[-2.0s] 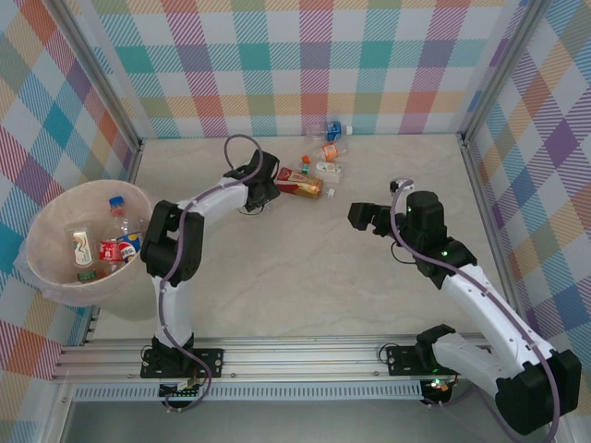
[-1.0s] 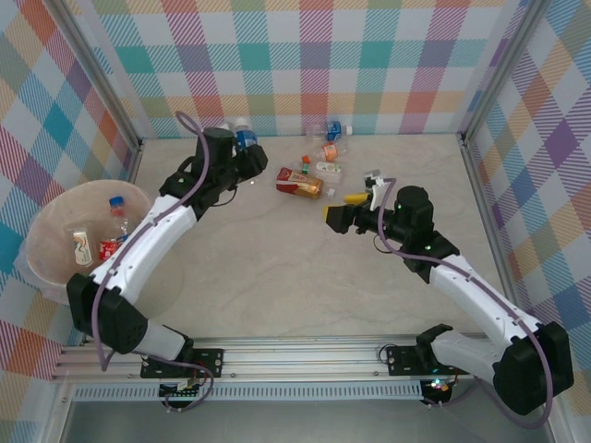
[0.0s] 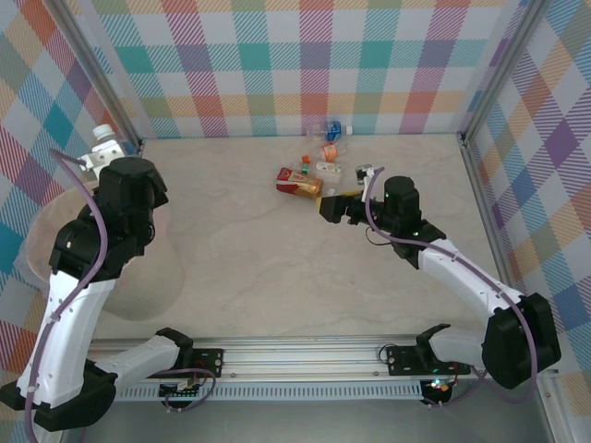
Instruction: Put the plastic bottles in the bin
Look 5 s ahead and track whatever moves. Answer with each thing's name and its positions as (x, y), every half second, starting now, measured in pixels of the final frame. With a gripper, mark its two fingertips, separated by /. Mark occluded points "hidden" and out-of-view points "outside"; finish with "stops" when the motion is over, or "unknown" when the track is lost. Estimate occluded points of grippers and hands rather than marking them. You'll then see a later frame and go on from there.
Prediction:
clear water bottle with blue label and white cap: (119, 166) hidden hidden hidden hidden hidden (81, 258) stops
bottle with red and gold label: (304, 185) (304, 185) (304, 185) (304, 185) (304, 185) (304, 185) (304, 185) (302, 185) (295, 188) (298, 191) (307, 197)
robot's left gripper: (116, 182)/(142, 170) (77, 237)/(104, 217) (87, 252)/(124, 223) (89, 244)/(125, 214) (123, 219)/(157, 194) (175, 193)/(204, 176) (225, 187)/(255, 176) (219, 187)/(250, 175) (219, 188)/(251, 176) (216, 192)/(249, 180) (233, 198)/(262, 185)
robot's right gripper: (318, 200)/(339, 196) (315, 195)/(335, 192) (314, 196)/(334, 192) (316, 196)/(337, 193) (325, 192)/(349, 192) (331, 196)/(359, 195) (321, 193)/(345, 181) (310, 197)/(326, 180) (298, 206)/(309, 188) (302, 206)/(312, 194) (309, 217)/(322, 207)

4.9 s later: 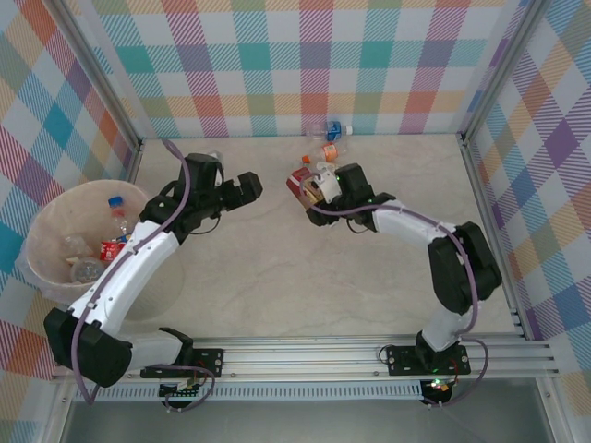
bottle with red and gold label: (308, 196) (300, 203) (292, 209) (286, 208) (280, 207) (260, 199) (225, 186) (174, 180) hidden (92, 234) (92, 234)
robot's left gripper: (225, 197)/(256, 185) (262, 205)/(286, 191) (276, 208)/(298, 193) (279, 201)/(293, 191) (272, 200)/(287, 190) (249, 187)/(267, 178) (215, 169)/(237, 163) (145, 166)/(173, 157) (42, 190)/(73, 173) (44, 213)/(81, 190) (48, 190)/(87, 163)
robot's right gripper: (310, 212)/(323, 202) (302, 223)/(315, 216) (287, 225)/(298, 217) (282, 225)/(294, 214) (285, 225)/(304, 206) (319, 195)/(350, 189) (334, 194)/(366, 196) (332, 189)/(364, 191) stops

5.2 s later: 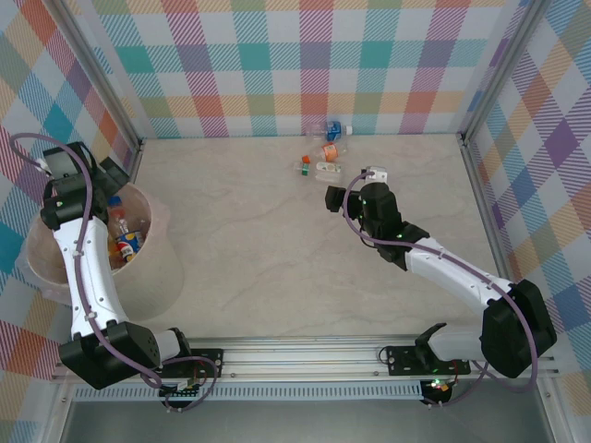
clear bottle with green cap: (322, 172) (322, 172) (322, 172) (322, 172) (322, 172) (322, 172) (322, 172) (319, 173) (315, 180) (311, 188) (305, 194)
robot's left gripper: (75, 200)/(108, 174) (84, 209)/(113, 179) (103, 189)/(132, 161) (175, 162)/(207, 144) (243, 162)/(271, 152) (250, 186)/(277, 173) (243, 194)/(272, 182) (239, 192)/(269, 182) (240, 195)/(270, 183) (267, 200)/(290, 186) (287, 207)/(310, 194)
robot's right gripper: (334, 188)/(366, 192) (335, 190)/(367, 194) (339, 189)/(371, 194) (350, 190)/(381, 195) (356, 170)/(384, 175) (335, 156)/(359, 150) (327, 170)/(345, 156) (322, 186)/(332, 174) (329, 197)/(339, 188) (319, 215)/(331, 209) (301, 215)/(311, 209)

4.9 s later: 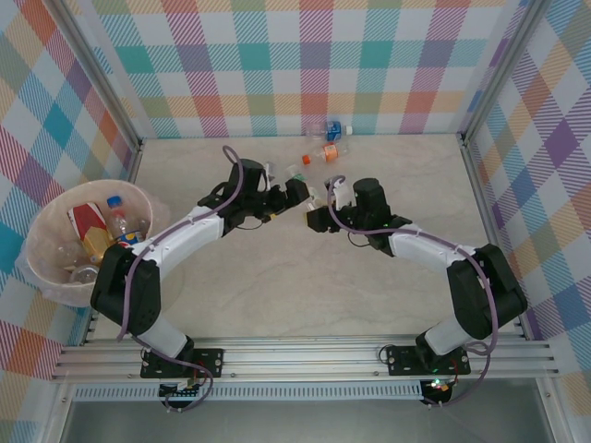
clear bottle with green cap: (307, 194) (297, 194) (294, 194) (283, 197) (265, 189) (241, 177) (194, 164) hidden hidden (128, 248) (130, 249)
robot's left gripper: (285, 208)/(308, 195) (293, 197)/(308, 188) (291, 198)/(304, 190) (280, 197)/(294, 190) (257, 185)/(274, 179) (234, 172)/(253, 167) (189, 154)/(212, 150) (80, 159)/(111, 150) (98, 209)/(130, 199) (104, 213)/(147, 196) (135, 198)/(171, 179)
robot's right gripper: (305, 215)/(316, 210) (294, 213)/(304, 208) (291, 220)/(308, 207) (309, 213)/(333, 197) (323, 196)/(352, 186) (324, 192)/(354, 184) (324, 188)/(354, 179) (328, 187)/(359, 181) (327, 187)/(359, 182) (328, 186)/(360, 181) (339, 185)/(372, 185)

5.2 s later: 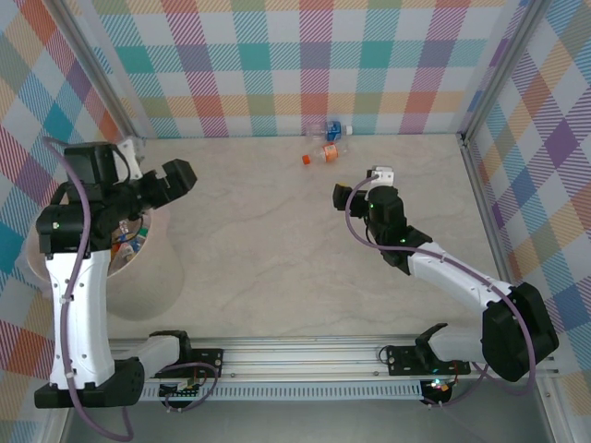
clear bottle with orange label and cap: (326, 153) (326, 153) (326, 153) (326, 153) (326, 153) (326, 153) (323, 153) (325, 171) (312, 204) (307, 206) (303, 203)
robot's left gripper: (158, 190)/(191, 174) (229, 178)/(259, 170) (258, 169)/(286, 157) (264, 170)/(292, 159) (251, 176)/(279, 165) (249, 178)/(277, 167) (251, 178)/(279, 169) (253, 177)/(282, 176) (290, 205)/(315, 213) (292, 206)/(316, 216) (303, 204)/(317, 209)
robot's right gripper: (342, 185)/(375, 187) (350, 180)/(381, 185) (347, 154)/(374, 162) (345, 132)/(367, 142) (338, 136)/(355, 155) (333, 140)/(345, 160) (333, 139)/(340, 151) (331, 155)/(339, 166) (317, 183)/(327, 190) (310, 186)/(319, 192) (313, 180)/(327, 190)

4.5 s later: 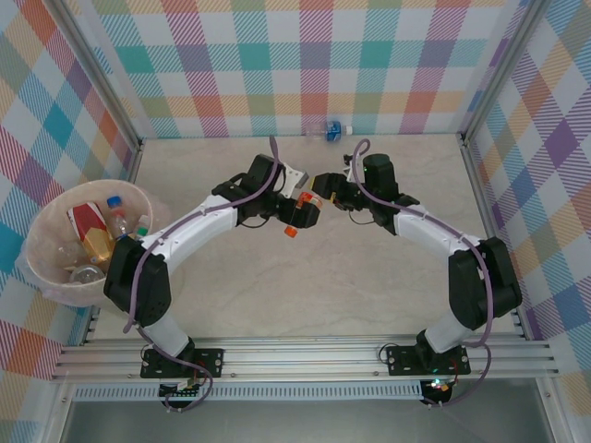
clear bottle with orange label and cap: (307, 206) (303, 203) (252, 206) (191, 212) (129, 217) (122, 213) (126, 207) stops
robot's left gripper: (293, 206)/(316, 216) (303, 204)/(317, 209) (253, 188)/(271, 190) (109, 181)/(133, 171) (95, 213)/(125, 196) (106, 207)/(144, 185) (125, 214)/(159, 191) (132, 204)/(163, 179) (219, 171)/(247, 160) (269, 162)/(298, 152) (274, 146)/(302, 137)
robot's right gripper: (310, 186)/(319, 192) (313, 179)/(327, 190) (346, 161)/(367, 173) (343, 162)/(365, 176) (340, 161)/(363, 175) (342, 164)/(366, 177) (345, 172)/(370, 185) (350, 172)/(377, 184) (355, 172)/(383, 184) (362, 172)/(389, 184) (363, 142)/(385, 156)

